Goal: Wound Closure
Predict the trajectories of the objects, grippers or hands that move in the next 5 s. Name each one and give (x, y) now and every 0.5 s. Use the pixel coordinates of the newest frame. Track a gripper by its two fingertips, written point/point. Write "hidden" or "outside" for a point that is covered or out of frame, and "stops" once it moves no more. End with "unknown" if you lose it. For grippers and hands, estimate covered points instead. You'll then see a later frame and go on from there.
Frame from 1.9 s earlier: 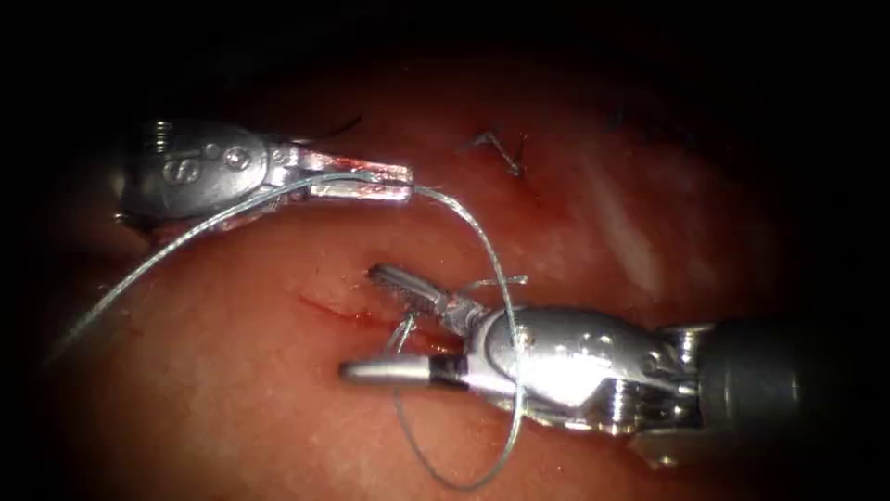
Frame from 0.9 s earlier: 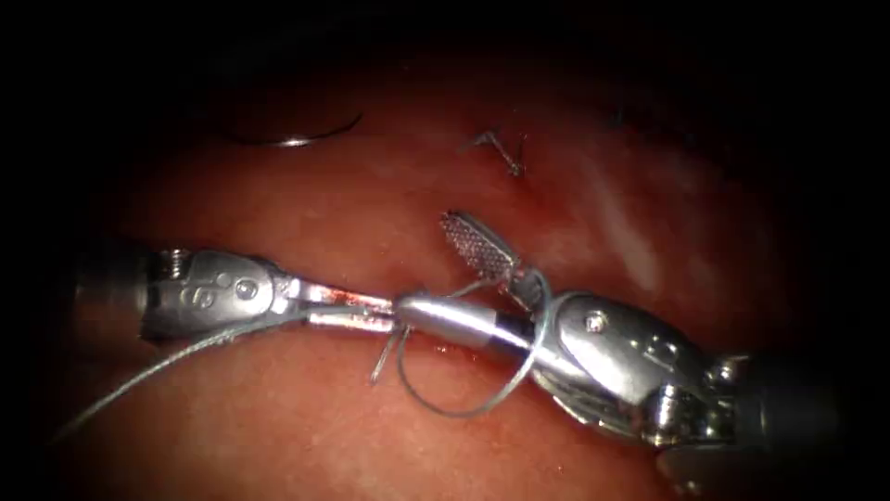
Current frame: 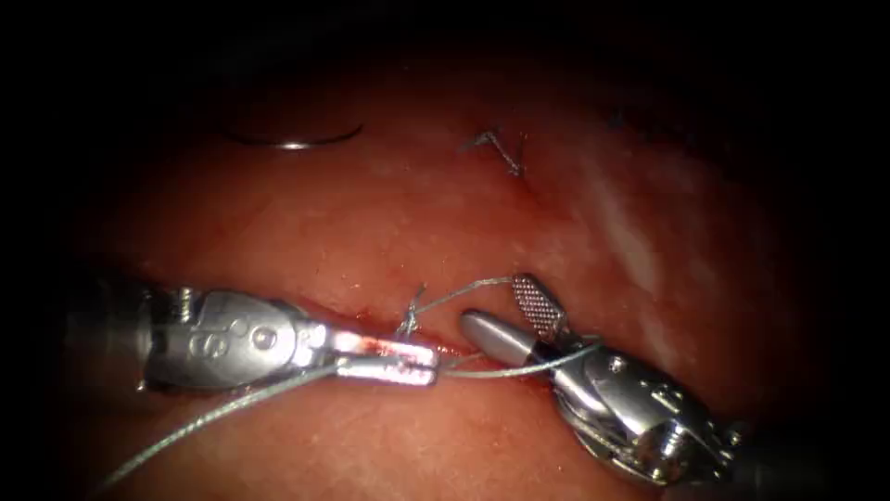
blue-grey suture thread: (382, 370) (375, 365) (369, 365) (362, 367) (348, 373) (335, 298) (314, 209) (300, 163) (293, 139) (301, 141) (313, 153)
short suture tail piece: (476, 285) (480, 292) (478, 294) (458, 267) (460, 270) (447, 294) (418, 314) (395, 345) (380, 372) (384, 373) (389, 369)
left gripper: (437, 358)/(434, 377) (430, 355)/(427, 374) (424, 359)/(421, 379) (414, 363)/(413, 383) (407, 373)/(405, 392) (369, 261)/(366, 279) (396, 105)/(394, 120) outside outside outside outside
right gripper: (519, 277)/(463, 319) (469, 295)/(430, 309) (469, 302)/(453, 313) (427, 266)/(419, 273) (417, 252)/(410, 257) (405, 277)/(398, 285) (383, 295)/(376, 302) (359, 333)/(352, 340) (338, 369)/(330, 378) (343, 364)/(334, 372) (352, 355)/(345, 362)

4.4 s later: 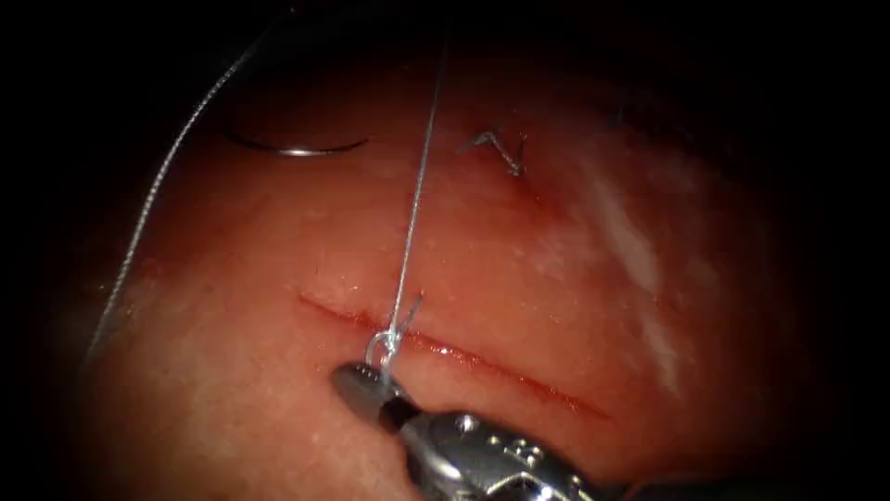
blue-grey suture thread: (299, 139) (311, 151) (318, 170) (307, 160) (308, 150) (343, 160) (382, 153) (408, 153) (429, 149) (417, 184) (337, 192)
short suture tail piece: (382, 374) (388, 370) (386, 394) (382, 412) (387, 420) stops
right gripper: (341, 366)/(332, 374) (350, 357)/(343, 364) (348, 383)/(340, 390) (389, 421)/(377, 431) (472, 397)/(439, 432) (462, 279)/(393, 355) (418, 237)/(355, 306) (388, 230)/(332, 298) (368, 221)/(315, 290) (355, 246)/(330, 283) (413, 246)/(381, 296)

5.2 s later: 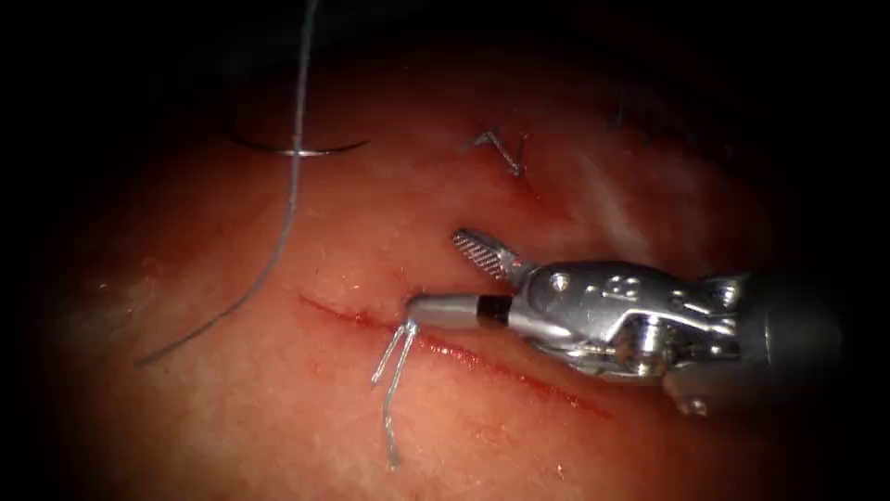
blue-grey suture thread: (293, 181) (264, 216) (271, 244) (271, 250) (271, 256) (291, 280) (334, 305) (355, 299) stops
left gripper: outside (327, 54)/(327, 72) (303, 109)/(303, 124) (266, 197)/(256, 236) (229, 286)/(208, 349) (241, 394)/(205, 450) (332, 436)/(295, 478) (397, 382)/(378, 451) (418, 394)/(398, 465) (432, 403)/(413, 470) (430, 415)/(415, 470)
right gripper: (456, 234)/(407, 306) (517, 266)/(470, 338) (515, 267)/(466, 340) (512, 276)/(464, 348) (509, 284)/(462, 357) (509, 292)/(461, 364) (512, 298)/(465, 369) (515, 299)/(467, 372) (513, 296)/(466, 369) (510, 294)/(462, 367) (506, 294)/(459, 367)

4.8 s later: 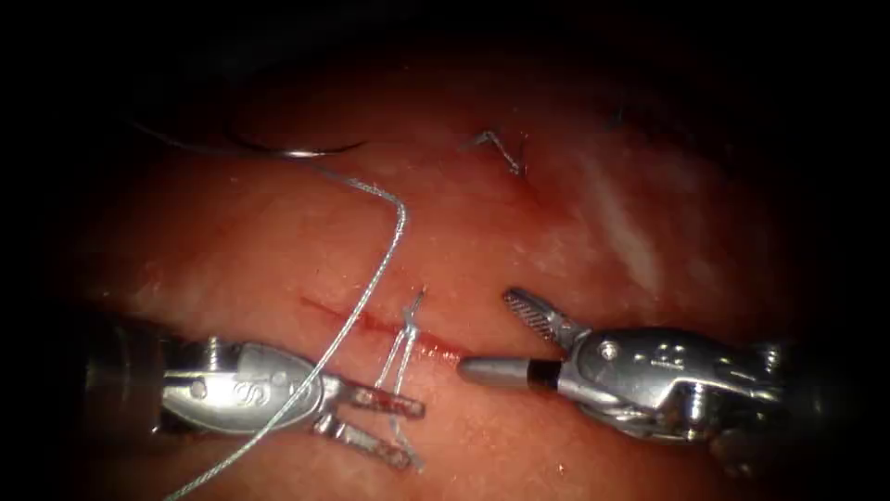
blue-grey suture thread: (357, 299) (357, 299) (356, 299) (306, 268) (281, 242) (308, 264) (305, 260) (303, 256) (302, 255) (279, 239) (251, 224)
short suture tail piece: (398, 424) (402, 429) (388, 429) (382, 363) (385, 311) (397, 311) (400, 306) (396, 305) (395, 301) (345, 275) (287, 245)
left gripper: (424, 409)/(410, 462) (439, 423)/(423, 482) (424, 445)/(420, 459) (395, 360)/(391, 379) (395, 304)/(390, 322) (413, 300)/(407, 318) (410, 298)/(405, 316) (406, 296)/(400, 315) (406, 294)/(400, 312) (350, 258)/(346, 277) (284, 218)/(281, 236)
right gripper: (506, 294)/(459, 367) (506, 295)/(459, 367) (508, 295)/(460, 367) (486, 299)/(446, 387) (410, 284)/(374, 381) (370, 263)/(334, 357) (334, 260)/(298, 355) (324, 259)/(288, 352) (311, 290)/(299, 318) (366, 305)/(345, 361) (440, 317)/(402, 415)

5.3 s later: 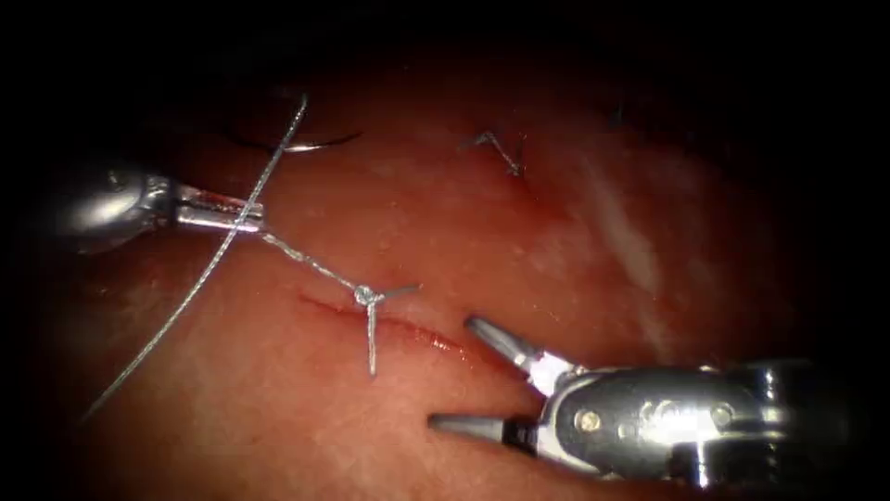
blue-grey suture thread: (239, 220) (263, 239) (280, 250) (289, 255) (292, 257) (268, 248) (322, 277) (337, 285) stops
short suture tail piece: (270, 238) (288, 256) (297, 270) (305, 272) (307, 273) (278, 268) (217, 218) (211, 180) (189, 174) hidden (165, 209)
left gripper: (264, 210)/(260, 227) (286, 232)/(284, 249) (297, 252)/(293, 271) (308, 255)/(305, 273) (311, 257)/(307, 276) (285, 255)/(282, 273) (223, 207)/(221, 224) (214, 180)/(212, 195) (180, 148)/(173, 218) (104, 146)/(97, 213) (150, 125)/(160, 195)
right gripper: (467, 321)/(428, 420) (362, 230)/(317, 320) (332, 217)/(289, 302) (311, 215)/(268, 301) (293, 216)/(252, 301) (310, 234)/(271, 324) (470, 313)/(431, 414) (549, 350)/(508, 453) (575, 357)/(532, 461) stops

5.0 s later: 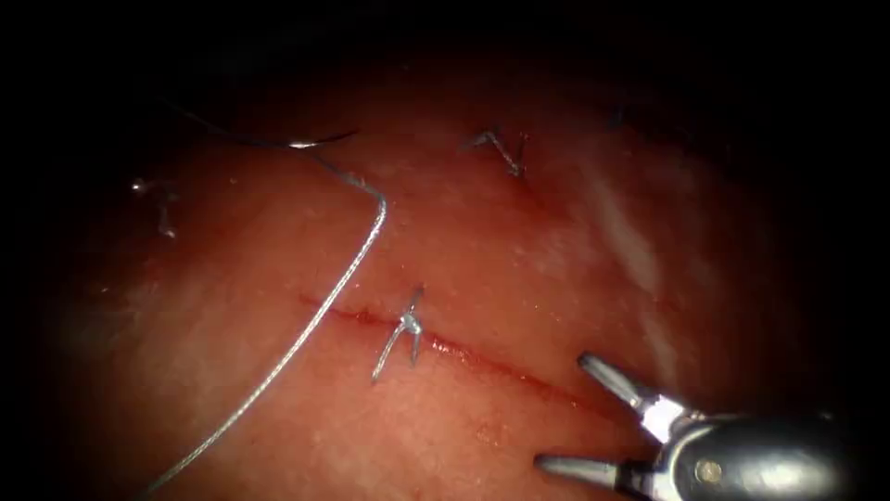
short suture tail piece: (165, 209) (188, 199) (166, 230) hidden hidden hidden hidden hidden hidden hidden hidden
left gripper: (150, 125)/(160, 195) (188, 121)/(181, 235) (133, 154)/(123, 263) (72, 200)/(63, 308) (106, 204)/(104, 333) (214, 137)/(217, 288) (255, 92)/(259, 221) (279, 46)/(285, 145) (299, 56)/(302, 129) (317, 115)/(311, 188) (340, 184)/(335, 211)
right gripper: (580, 358)/(535, 461) (576, 360)/(533, 462) (566, 362)/(521, 464) (562, 363)/(517, 465) (562, 364)/(516, 466) (562, 364)/(517, 465) (571, 354)/(524, 457) (579, 348)/(532, 451) (584, 352)/(536, 455) (574, 359)/(527, 462) (572, 362)/(525, 463)

